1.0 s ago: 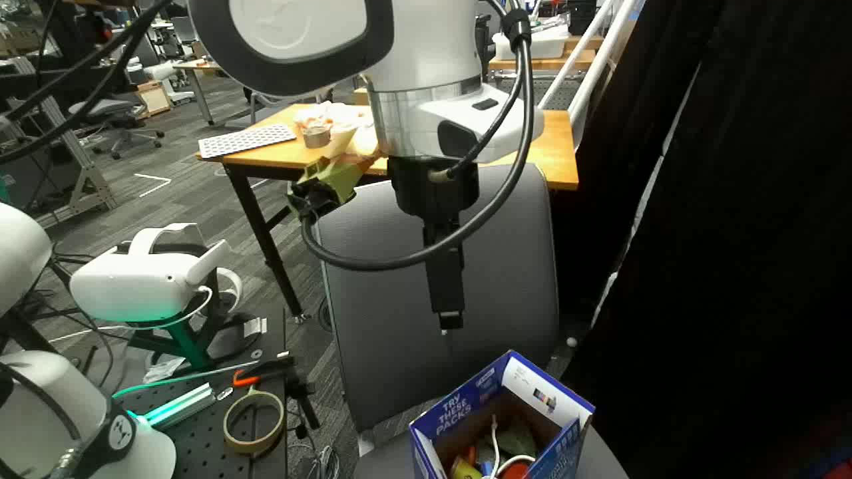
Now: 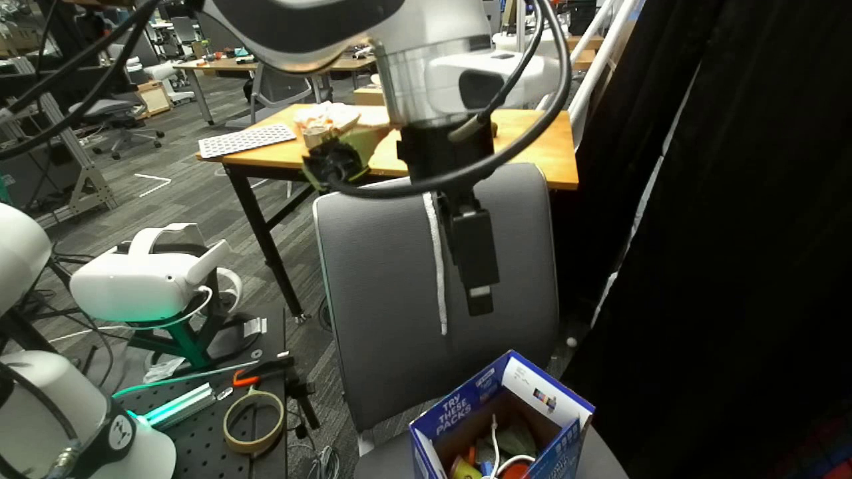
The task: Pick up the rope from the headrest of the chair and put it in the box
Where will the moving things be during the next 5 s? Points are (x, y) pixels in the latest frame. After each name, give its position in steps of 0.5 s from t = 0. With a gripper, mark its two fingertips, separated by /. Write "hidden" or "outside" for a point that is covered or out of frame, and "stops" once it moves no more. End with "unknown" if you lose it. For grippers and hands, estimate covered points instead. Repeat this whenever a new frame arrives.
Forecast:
white rope: (435, 242) (435, 242) (435, 242) (435, 242) (435, 242) (435, 242) (431, 244) (445, 243) (487, 235) (517, 231) (514, 290)
gray office chair: (449, 326) (449, 326) (449, 326) (449, 326) (449, 326) (449, 326) (443, 327) (455, 325) (486, 324) (506, 323) (507, 323)
gripper: (481, 312)/(463, 266) (522, 231)/(471, 214) (523, 215)/(461, 210) (488, 206)/(429, 208) (470, 184)/(414, 190) (446, 196)/(402, 203) (437, 208)/(409, 214) (429, 208)/(422, 209) (475, 194)/(469, 196) (512, 179)/(504, 181) (517, 253)/(508, 253)

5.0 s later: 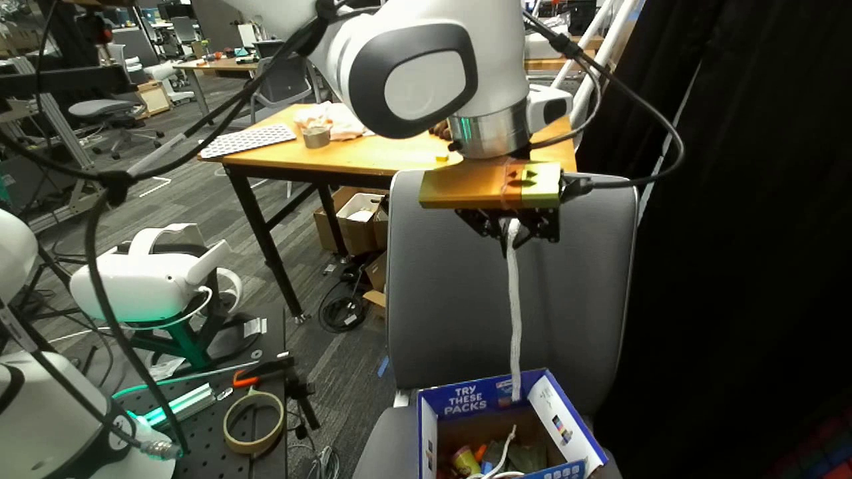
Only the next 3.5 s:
white rope: (514, 290) (503, 305) (513, 333) (496, 399) (496, 420) (518, 429) stops
gripper: (517, 253)/(508, 253) (503, 298)/(496, 295) (514, 331)/(509, 325) (499, 406)/(497, 398) (478, 417)/(478, 409) stops

